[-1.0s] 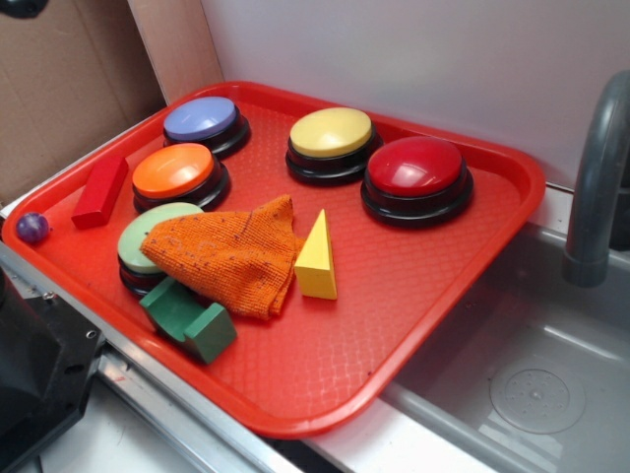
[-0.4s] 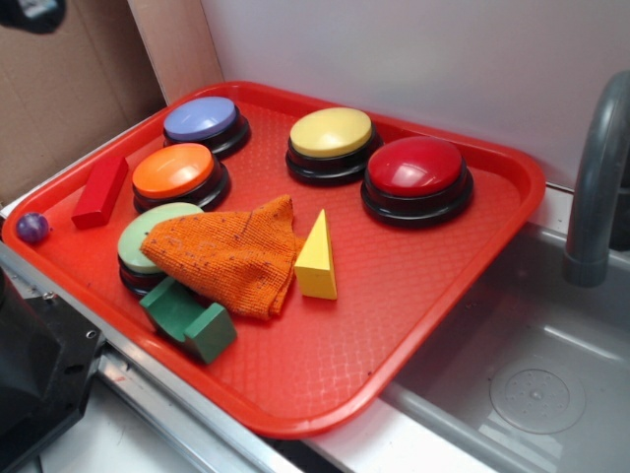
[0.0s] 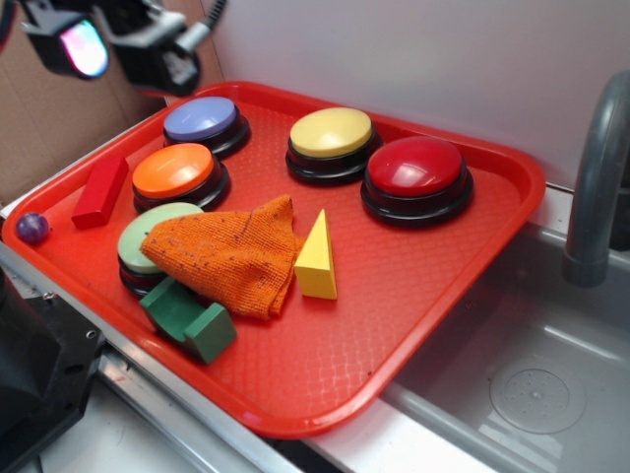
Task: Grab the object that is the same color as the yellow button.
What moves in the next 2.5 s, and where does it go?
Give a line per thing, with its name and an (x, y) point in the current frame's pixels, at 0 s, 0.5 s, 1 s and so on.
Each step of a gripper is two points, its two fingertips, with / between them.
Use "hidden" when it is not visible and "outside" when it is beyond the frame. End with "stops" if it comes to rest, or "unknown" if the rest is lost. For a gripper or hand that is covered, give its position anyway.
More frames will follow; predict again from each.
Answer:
robot's right gripper: (110, 87)/(182, 98) (228, 158)/(311, 165) (286, 230)/(366, 239) (314, 255)/(391, 265) (325, 262)/(367, 268) (312, 221)/(350, 231)

